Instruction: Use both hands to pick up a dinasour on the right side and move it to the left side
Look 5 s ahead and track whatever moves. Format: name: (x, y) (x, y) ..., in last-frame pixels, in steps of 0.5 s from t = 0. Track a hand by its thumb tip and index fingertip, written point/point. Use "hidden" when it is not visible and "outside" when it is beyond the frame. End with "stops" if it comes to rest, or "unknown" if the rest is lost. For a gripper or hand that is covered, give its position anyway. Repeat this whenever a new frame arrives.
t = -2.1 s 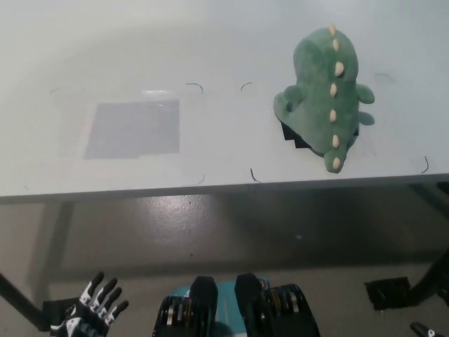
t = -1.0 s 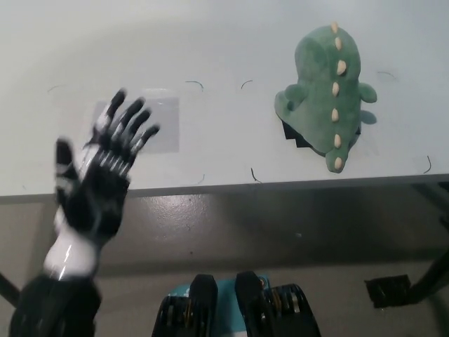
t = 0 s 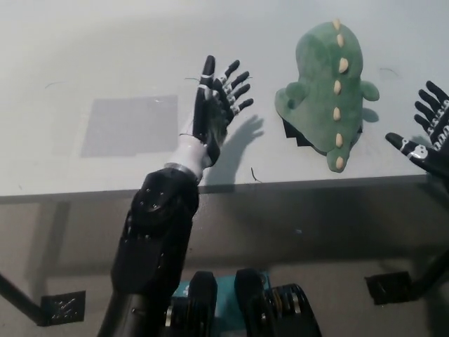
green plush dinosaur: (326, 97) (326, 97) (329, 92) (330, 90) (326, 91) (321, 91) (318, 93) (315, 98) (311, 101) (296, 107) (278, 115)
left robot hand: (210, 58)/(237, 62) (234, 53)/(261, 68) (254, 35)/(277, 58) (274, 28)/(290, 52) (293, 34)/(303, 57) (296, 39)/(305, 61) (292, 42)/(302, 65) (287, 51)/(298, 73) (282, 59)/(293, 79) (263, 73)/(275, 89) (240, 91)/(254, 100)
right robot hand: (388, 136)/(429, 84) (370, 123)/(406, 80) (354, 92)/(386, 60) (340, 70)/(372, 43) (327, 69)/(360, 40) (312, 73)/(350, 39) (306, 74)/(346, 40) (300, 84)/(343, 49) (295, 90)/(340, 57) (280, 99)/(323, 65) (261, 116)/(304, 75)

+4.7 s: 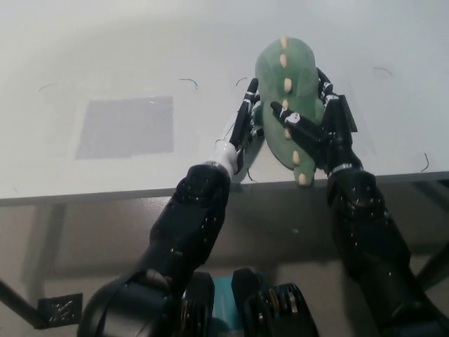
green plush dinosaur: (289, 110) (271, 119) (238, 122) (199, 129) (166, 143) (152, 159) (140, 140) (143, 132) (146, 126) (152, 121) (165, 116)
left robot hand: (255, 80)/(267, 93) (231, 98)/(246, 104) (197, 104)/(211, 110) (158, 114)/(173, 121) (125, 133)/(140, 138) (111, 152)/(127, 154) (96, 126)/(112, 135) (97, 114)/(114, 124) (99, 104)/(116, 116) (101, 98)/(119, 111) (87, 96)/(110, 105)
right robot hand: (273, 105)/(316, 68) (253, 124)/(297, 80) (219, 129)/(259, 80) (180, 137)/(215, 84) (147, 153)/(177, 95) (136, 173)/(163, 111) (121, 156)/(145, 92) (122, 144)/(148, 85) (125, 135)/(152, 79) (130, 128)/(157, 74) (149, 118)/(177, 67)

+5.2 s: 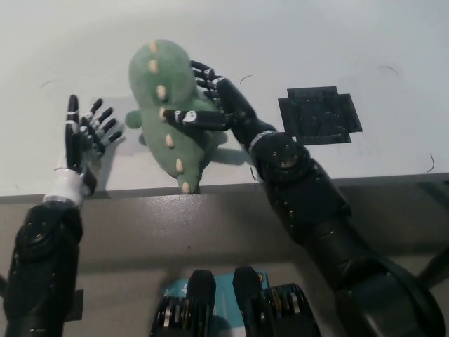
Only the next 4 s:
left robot hand: (74, 97)/(100, 102) (48, 111)/(76, 112) (46, 139)/(76, 133) (42, 168)/(74, 151) (46, 203)/(81, 179) (55, 228)/(90, 197) (64, 242)/(98, 206) (63, 246)/(95, 211) (57, 256)/(89, 221)
right robot hand: (165, 114)/(192, 63) (185, 106)/(213, 62) (221, 89)/(249, 34) (298, 133)/(327, 65) (370, 181)/(404, 112) (406, 209)/(437, 147) (425, 239)/(448, 184) (427, 247)/(448, 197) (420, 260)/(446, 206)

